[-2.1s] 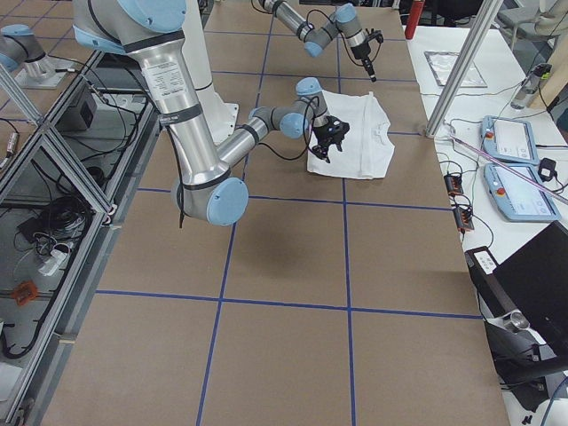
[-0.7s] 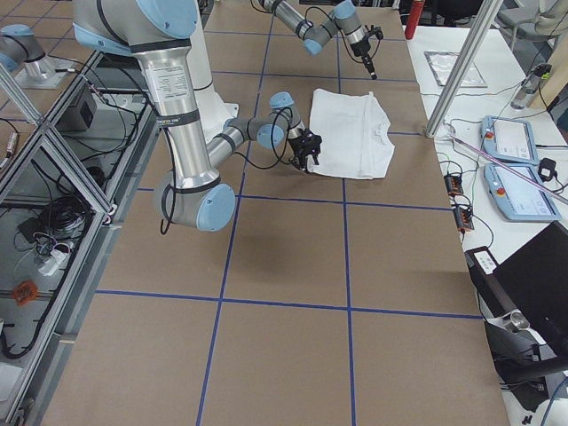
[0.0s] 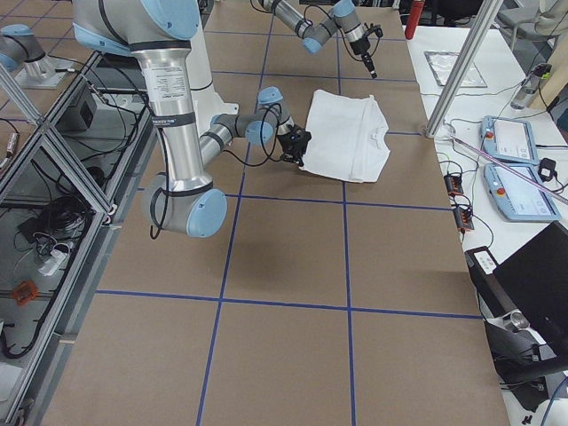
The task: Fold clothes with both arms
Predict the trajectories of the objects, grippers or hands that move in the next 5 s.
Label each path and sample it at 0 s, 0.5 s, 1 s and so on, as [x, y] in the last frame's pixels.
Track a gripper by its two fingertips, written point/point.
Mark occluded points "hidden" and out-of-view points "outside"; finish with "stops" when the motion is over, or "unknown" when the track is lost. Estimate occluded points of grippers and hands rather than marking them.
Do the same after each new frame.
white folded shirt: [346, 136] [323, 143] [301, 149] [284, 154] [284, 154] [284, 154] [284, 154] [284, 154] [284, 154] [287, 152] [302, 142]
robot's left gripper: [373, 77]/[374, 78] [372, 75]/[372, 77] [362, 76]/[363, 77] [350, 72]/[350, 74] [323, 79]/[325, 82] [294, 91]/[298, 94] [287, 100]/[292, 104] [290, 103]/[295, 107] [292, 105]/[296, 109] [294, 107]/[294, 108] [308, 100]/[309, 100]
robot's right gripper: [302, 166]/[302, 166] [258, 156]/[258, 156] [221, 153]/[220, 154] [244, 143]/[232, 151] [292, 122]/[278, 136] [311, 122]/[303, 139] [318, 121]/[313, 138] [320, 121]/[314, 138] [320, 124]/[314, 141] stops

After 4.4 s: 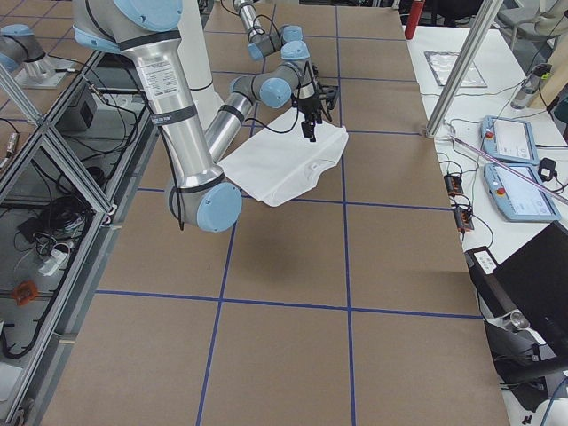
white folded shirt: [284, 154] [298, 144] [312, 134] [326, 123] [329, 123] stops
robot's left gripper: [293, 107]/[295, 109] [301, 104]/[301, 104] [335, 90]/[335, 90] [368, 94]/[368, 94] [377, 96]/[377, 97] [381, 92]/[382, 93] [378, 72]/[380, 76] [371, 59]/[373, 62] [367, 58]/[369, 61] stops
robot's right gripper: [320, 125]/[314, 142] [319, 126]/[313, 143] [319, 126]/[313, 143] [320, 126]/[313, 143] [320, 124]/[314, 141] [319, 121]/[314, 138] [312, 111]/[308, 128] [300, 100]/[300, 114] [294, 105]/[299, 117] [289, 115]/[295, 125] [279, 119]/[286, 128]

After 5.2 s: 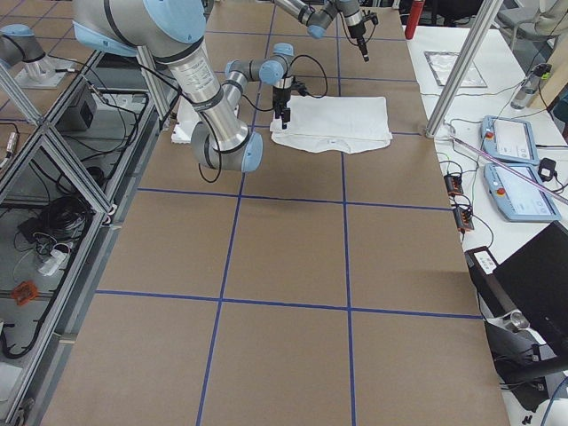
robot's right gripper: [277, 120]/[284, 129] [273, 122]/[280, 131] [271, 125]/[278, 133] [270, 133]/[278, 142] [267, 145]/[275, 154] [272, 129]/[280, 137] [280, 118]/[285, 126] [277, 122]/[282, 130] [275, 129]/[280, 136] [274, 137]/[280, 145] [272, 148]/[278, 157]

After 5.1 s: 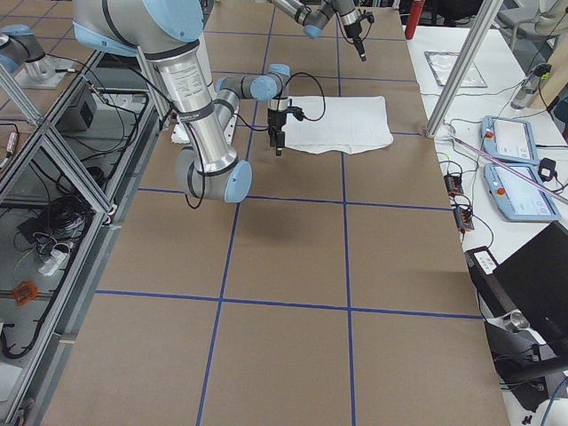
robot's left gripper: [361, 58]/[363, 62] [361, 58]/[362, 61] [360, 57]/[362, 60] [355, 59]/[355, 62] [350, 62]/[348, 64] [349, 61]/[346, 63] stops
robot's right gripper: [272, 148]/[278, 156] [282, 136]/[284, 146] [287, 125]/[282, 138] [291, 124]/[278, 136] [286, 135]/[270, 144] [276, 133]/[260, 142] [275, 132]/[259, 141] [280, 132]/[265, 141] [282, 132]/[268, 141] [281, 135]/[270, 142] [277, 139]/[276, 140]

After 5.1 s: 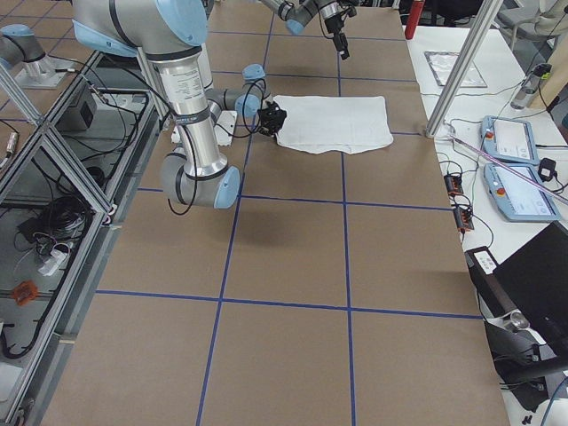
white folded shirt: [332, 123] [331, 125] [330, 126] [327, 126] [324, 127] [321, 128] [321, 128] [321, 128] [318, 128] [314, 128] [310, 128]
robot's left gripper: [347, 58]/[344, 61] [347, 59]/[344, 61] [338, 69]/[337, 70] [307, 88]/[308, 89] [277, 95]/[280, 97] [264, 97]/[269, 100] [263, 99]/[266, 102] [263, 100]/[266, 103] [265, 102]/[266, 102] [264, 98]/[264, 98] [258, 88]/[258, 89]
robot's right gripper: [277, 139]/[276, 140] [276, 136]/[275, 136] [273, 137]/[273, 137] [272, 138]/[271, 138] [266, 139]/[265, 139] [264, 138]/[263, 139] [264, 138]/[263, 139] [264, 138]/[263, 139] [264, 138]/[263, 139] [263, 138]/[262, 139] [256, 133]/[255, 134]

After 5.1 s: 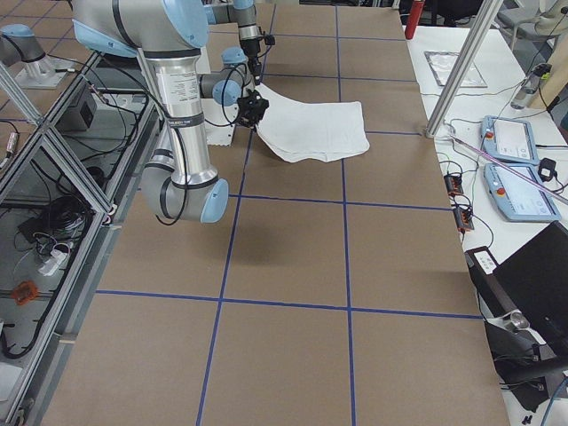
white folded shirt: [310, 128] [320, 128] [327, 128] [332, 129] [336, 129] stops
robot's left gripper: [258, 87]/[258, 87] [281, 81]/[281, 81] [317, 81]/[317, 81] [341, 88]/[341, 88] [349, 90]/[349, 90] [355, 91]/[355, 92] [363, 77]/[364, 83] [365, 55]/[361, 63] [356, 33]/[351, 39] [343, 25]/[337, 31] [338, 9]/[332, 17]
robot's right gripper: [257, 132]/[256, 132] [286, 119]/[285, 119] [320, 125]/[319, 125] [345, 129]/[344, 129] [359, 133]/[358, 133] [368, 135]/[363, 139] [388, 150]/[376, 164] [395, 199]/[388, 219] [388, 237]/[387, 263] [373, 250]/[374, 278] [362, 262]/[365, 290]

